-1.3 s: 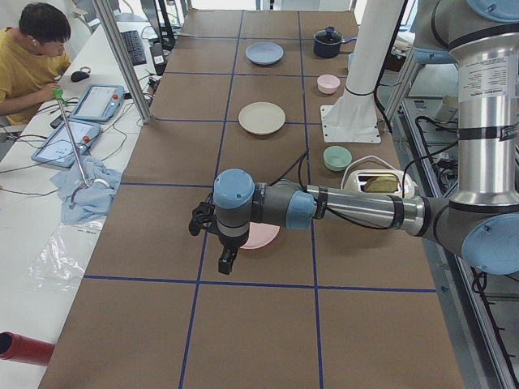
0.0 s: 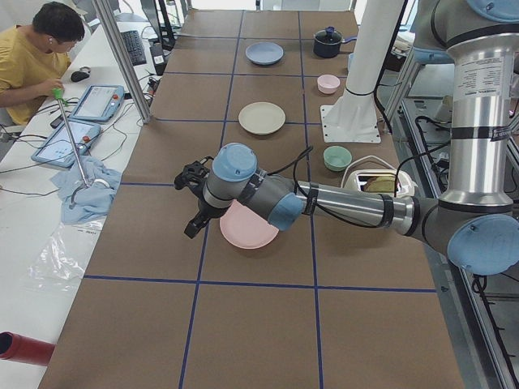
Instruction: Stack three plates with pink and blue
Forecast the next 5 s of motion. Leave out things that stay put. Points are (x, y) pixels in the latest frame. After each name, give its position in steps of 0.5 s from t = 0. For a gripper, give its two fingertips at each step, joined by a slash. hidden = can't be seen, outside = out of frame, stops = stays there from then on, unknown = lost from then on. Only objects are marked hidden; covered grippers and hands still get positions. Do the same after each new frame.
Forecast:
pink plate: (249, 224) (249, 224) (248, 223) (248, 222) (248, 221) (250, 214) (251, 204) (245, 166) (248, 128) (255, 117) (257, 117)
robot's left gripper: (194, 233)/(214, 212) (200, 240)/(219, 219) (221, 256)/(232, 233) (234, 254)/(239, 233) (240, 249)/(243, 238) (242, 245)/(243, 243) (243, 232)/(243, 231) (238, 184)/(239, 183) (243, 142)/(243, 141) (257, 127)/(257, 126) (258, 127)/(258, 126)
robot's right gripper: (257, 8)/(252, 2) (255, 17)/(250, 12) (254, 26)/(250, 21) stops

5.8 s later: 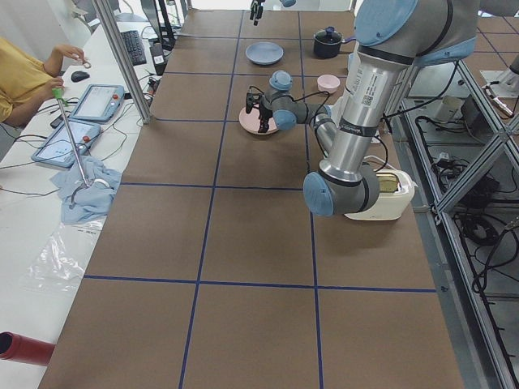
blue plate: (264, 53) (264, 53) (264, 54) (264, 54) (263, 55) (263, 55) (253, 70) (249, 86) (261, 103) (263, 110) (263, 115)
robot's left gripper: (258, 132)/(259, 119) (251, 143)/(256, 126) (251, 144)/(257, 127) (251, 144)/(257, 127) (251, 143)/(257, 127) (242, 147)/(251, 131) (224, 177)/(239, 162) (216, 195)/(234, 180) (218, 197)/(235, 181) (219, 198)/(236, 182) (220, 203)/(236, 187)
robot's right gripper: (256, 28)/(253, 23) (262, 38)/(260, 33) (264, 46)/(263, 41) (264, 47)/(263, 43) (263, 47)/(263, 46) (256, 47)/(256, 47) (241, 57)/(241, 57) (252, 82)/(252, 81) (261, 91)/(261, 91) (266, 96)/(265, 94) (261, 93)/(261, 85)

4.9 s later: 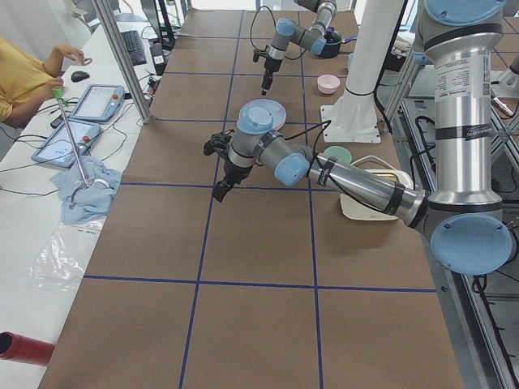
robot's left gripper: (219, 200)/(236, 184) (219, 235)/(233, 215) (231, 257)/(240, 233) (242, 272)/(248, 245) (238, 282)/(245, 254) (233, 282)/(240, 254) (235, 286)/(242, 257) stops
robot's right gripper: (263, 95)/(263, 88) (246, 72)/(245, 63) (241, 41)/(237, 33) (251, 24)/(247, 17) (260, 13)/(257, 6) (264, 12)/(261, 6) stops

